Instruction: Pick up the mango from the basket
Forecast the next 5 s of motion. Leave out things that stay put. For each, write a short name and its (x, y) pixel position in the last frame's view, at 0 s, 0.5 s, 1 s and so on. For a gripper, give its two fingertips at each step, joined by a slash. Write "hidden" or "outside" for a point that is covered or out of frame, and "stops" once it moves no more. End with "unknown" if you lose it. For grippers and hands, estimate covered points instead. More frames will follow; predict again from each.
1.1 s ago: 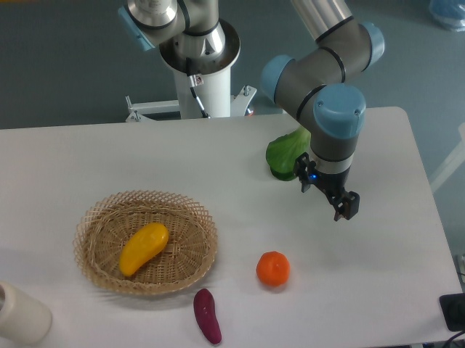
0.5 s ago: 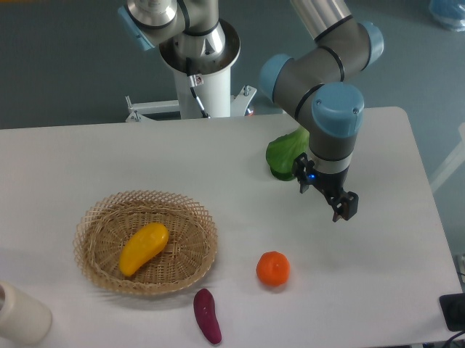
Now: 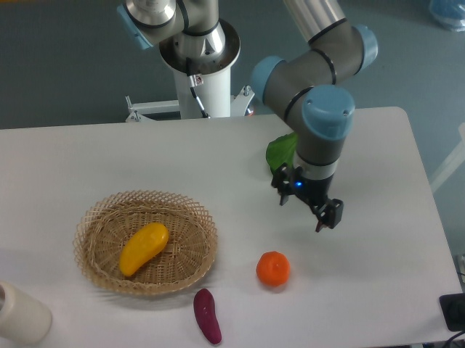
yellow mango: (144, 249) (144, 249) (144, 249) (144, 249) (144, 249) (144, 249) (144, 249) (142, 248) (152, 245) (188, 241) (224, 237)
gripper: (320, 227)/(286, 202) (278, 241)/(241, 220) (208, 251)/(172, 230) (176, 251)/(143, 230) (168, 252)/(136, 232) (164, 251)/(133, 229) (164, 251)/(133, 231) (156, 246)/(142, 237) (157, 243)/(142, 234) (184, 245)/(167, 236) (242, 236)/(225, 226)

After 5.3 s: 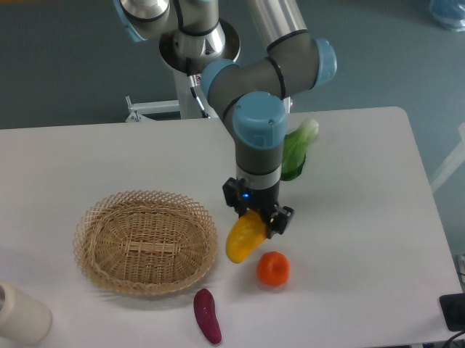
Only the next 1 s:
yellow mango: (248, 235) (264, 229) (280, 224)
gripper: (268, 233)/(249, 222) (294, 230)/(275, 218) (297, 224)/(279, 212)

